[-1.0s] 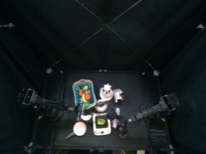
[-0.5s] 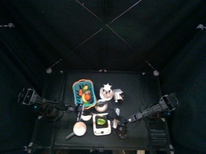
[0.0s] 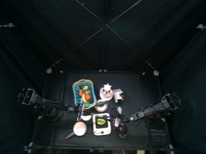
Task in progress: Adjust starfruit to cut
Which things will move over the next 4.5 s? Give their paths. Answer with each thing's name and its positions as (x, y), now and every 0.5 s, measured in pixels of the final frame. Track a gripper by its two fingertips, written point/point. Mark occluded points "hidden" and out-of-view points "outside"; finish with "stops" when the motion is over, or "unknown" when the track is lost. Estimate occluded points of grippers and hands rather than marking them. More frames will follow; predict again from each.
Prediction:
toy knife: (98, 115) (92, 113) (90, 110) stops
robot's left gripper: (91, 114)/(91, 116) (87, 110)/(86, 112) (85, 107)/(85, 108) stops
robot's right gripper: (107, 120)/(109, 112) (105, 125)/(106, 117) (101, 127)/(103, 119) (101, 125)/(102, 118) (101, 125)/(103, 118) (101, 124)/(104, 118) (101, 126)/(105, 121) (100, 125)/(105, 121) (100, 124)/(106, 121) (99, 126)/(105, 123)

